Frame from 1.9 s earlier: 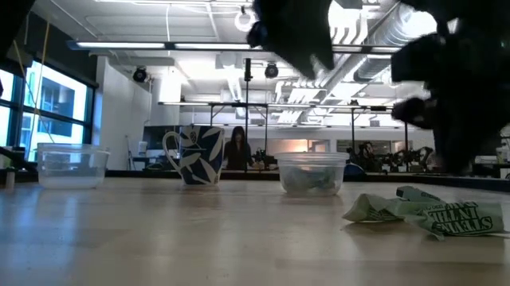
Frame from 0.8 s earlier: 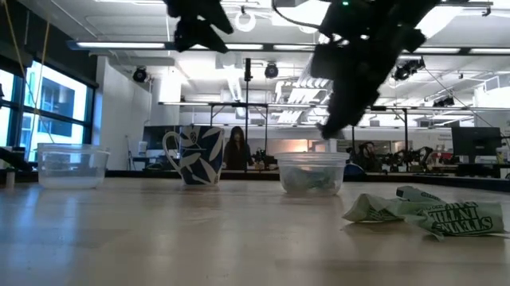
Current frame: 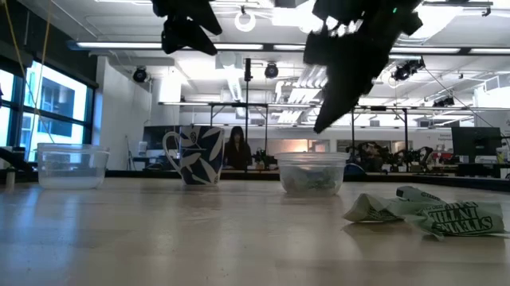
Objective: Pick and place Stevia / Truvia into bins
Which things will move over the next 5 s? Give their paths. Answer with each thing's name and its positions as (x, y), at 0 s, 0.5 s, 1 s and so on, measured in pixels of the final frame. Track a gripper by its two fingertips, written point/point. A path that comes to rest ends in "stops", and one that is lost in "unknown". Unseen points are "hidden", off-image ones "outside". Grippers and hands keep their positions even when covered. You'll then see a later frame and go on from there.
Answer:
crumpled green sweetener packet: (375, 208) (375, 208) (375, 208) (372, 208) (357, 188) (328, 145) (309, 142) (309, 172) (311, 174) stops
green Stevia In The Raw packet: (451, 218) (451, 218) (451, 218) (441, 218) (426, 218) stops
folded green sweetener packet: (429, 200) (429, 200) (429, 200) (429, 200) (429, 200) (429, 200) (429, 200) (429, 200) (429, 200) (429, 200) (441, 202)
robot's left gripper: (217, 53)/(222, 31) (269, 74)/(275, 41) (355, 156)/(392, 142) (361, 193)/(406, 192) (365, 216)/(378, 220) (334, 80)/(336, 78) (305, 133)/(306, 133) (293, 140)/(302, 135) (270, 59)/(285, 36) (220, 34)/outside (182, 62)/(198, 46)
robot's right gripper: (319, 124)/(316, 131) (430, 124)/(406, 128) outside/(484, 122) outside/(501, 120) outside/(495, 123) (496, 122)/(472, 122) (447, 124)/(437, 124) (451, 122)/(436, 123) (484, 160)/(430, 154) (473, 158)/(426, 167) (433, 209)/(410, 206)

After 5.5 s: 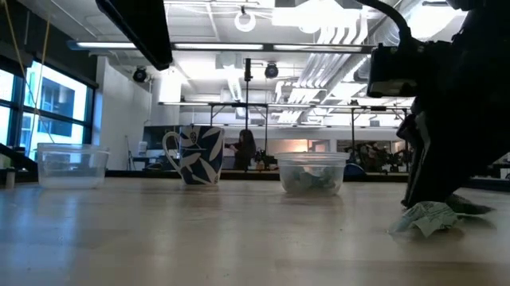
green Stevia In The Raw packet: (426, 218) (426, 218) (426, 218) (426, 218) (426, 218) (425, 219) (422, 221) (392, 207) (355, 184) (317, 152) (311, 153)
folded green sweetener packet: (456, 205) (429, 140) (320, 125) (312, 167) (312, 168) (312, 168) hidden hidden (312, 168) stops
robot's left gripper: (166, 69)/(171, 63) (171, 78)/(177, 74) (155, 72)/(163, 63) (156, 69)/(167, 56) (336, 118)/(365, 94) (409, 161)/(462, 143) (404, 215)/(465, 215) (402, 222)/(417, 227) (329, 104)/(332, 104) (313, 143)/(314, 143) (293, 149)/(304, 151)
robot's right gripper: (424, 221)/(420, 219) (373, 113)/(373, 113) (303, 124)/(303, 124) (301, 112)/(304, 119) (447, 87)/(425, 90) (496, 85)/(472, 86) (496, 101)/(475, 100) (497, 101)/(476, 100) (490, 99)/(474, 99) (482, 103)/(468, 102) (481, 101)/(466, 100)

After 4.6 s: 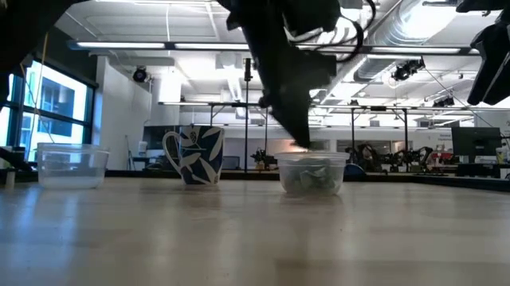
green Stevia In The Raw packet: (310, 146) (311, 155) (312, 164) stops
robot's left gripper: (308, 145)/(310, 145) (291, 136)/(306, 133) outside outside outside (149, 11)/outside (110, 68)/(83, 21) (109, 75)/(84, 29) (112, 67)/(85, 21) stops
robot's right gripper: (485, 102)/(470, 102) (481, 101)/(467, 100) outside/(425, 5) outside outside outside/(421, 9) (444, 82)/(432, 107) (460, 106)/(449, 129) (466, 106)/(453, 129) stops

